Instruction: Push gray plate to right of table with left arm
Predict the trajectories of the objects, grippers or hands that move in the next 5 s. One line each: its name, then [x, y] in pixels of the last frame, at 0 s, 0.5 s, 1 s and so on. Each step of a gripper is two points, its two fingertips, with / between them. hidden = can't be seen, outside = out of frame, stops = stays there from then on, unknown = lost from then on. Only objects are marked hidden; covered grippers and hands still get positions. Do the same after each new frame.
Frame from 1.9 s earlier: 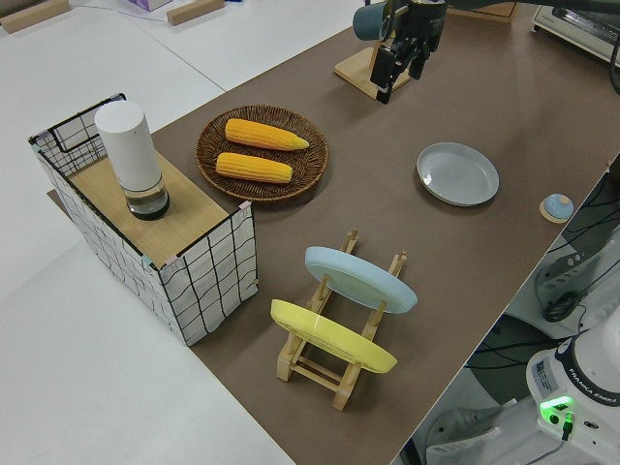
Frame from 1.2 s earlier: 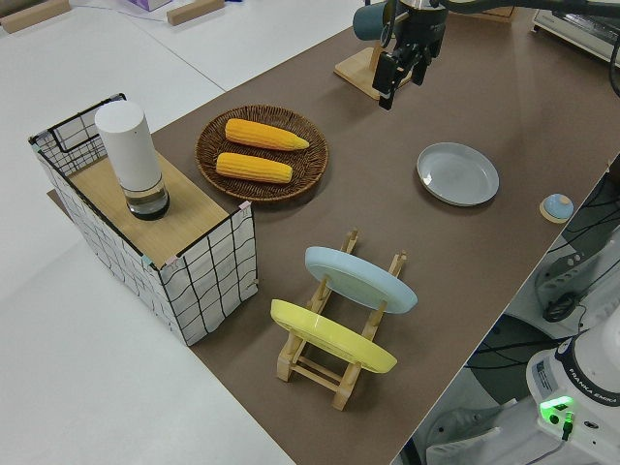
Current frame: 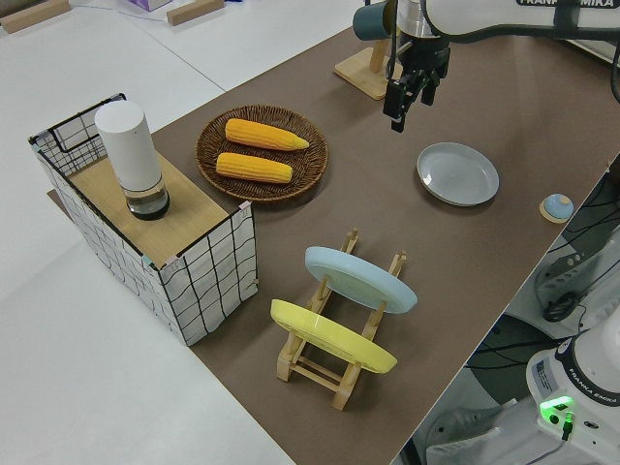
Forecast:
gray plate: [458, 174] [458, 174] [458, 174] [458, 174] [459, 174] [459, 173] [460, 172] [461, 170] [463, 167] [465, 164] [480, 146]
black robot gripper: [397, 130]/[427, 104] [409, 152]/[438, 126] [422, 173]/[448, 149] [428, 188]/[453, 164] [432, 195]/[454, 173] [435, 197]/[453, 178] [439, 198]/[451, 183] [442, 196]/[451, 184] [446, 193]/[452, 183] [449, 189]/[453, 182] [468, 170]/[471, 163]

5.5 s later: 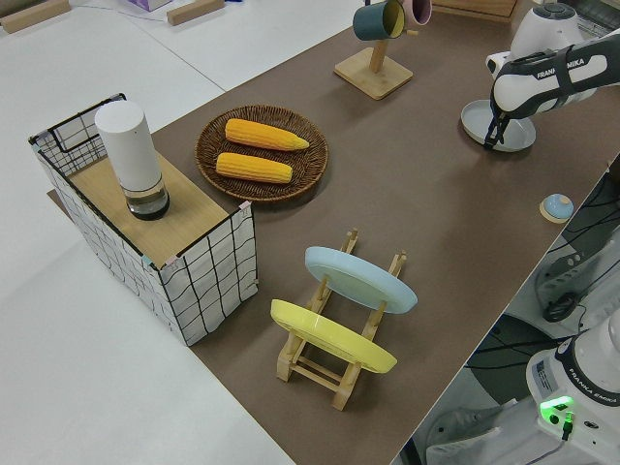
gray plate: [498, 126] [505, 113] [512, 102] [517, 95] stops
black robot gripper: [488, 148]/[492, 141] [497, 135]/[501, 129] [504, 125]/[508, 119] [509, 118]/[514, 112] [509, 119]/[518, 108] [508, 120]/[521, 105] [500, 113]/[516, 95] [485, 100]/[504, 79] [450, 82]/[471, 61] [414, 63]/[437, 44] [401, 77]/[428, 58]

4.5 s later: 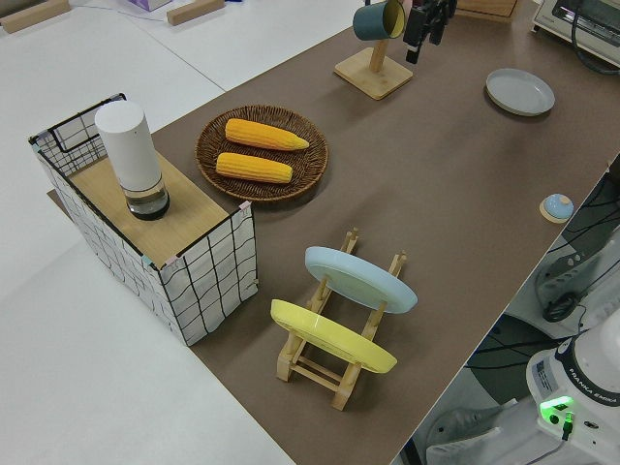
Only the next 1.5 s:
black robot gripper: [412, 62]/[435, 43] [400, 78]/[427, 59] [388, 94]/[419, 74] [379, 107]/[413, 87]

